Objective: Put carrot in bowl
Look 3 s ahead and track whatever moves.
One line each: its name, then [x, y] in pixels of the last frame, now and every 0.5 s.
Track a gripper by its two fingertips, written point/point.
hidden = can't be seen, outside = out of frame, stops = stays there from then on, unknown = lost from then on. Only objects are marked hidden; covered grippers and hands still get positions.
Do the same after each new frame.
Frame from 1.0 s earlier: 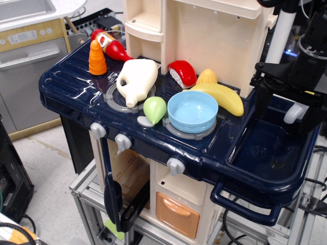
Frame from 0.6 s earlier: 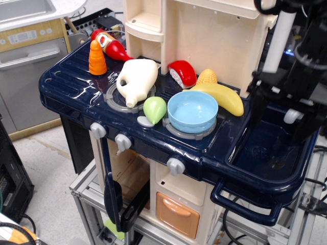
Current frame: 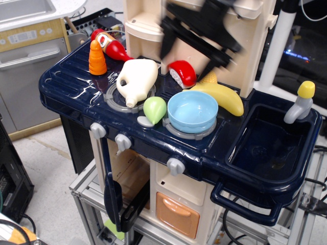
orange toy carrot: [97, 59] [97, 59] [97, 59] [97, 59] [92, 60] [117, 45] [172, 63]
black robot gripper: [162, 58]/[198, 81] [113, 40]/[140, 61] [86, 38]/[105, 58] [88, 46]/[104, 64] [90, 53]/[100, 65] [112, 37]/[128, 50] [161, 56]/[186, 65]

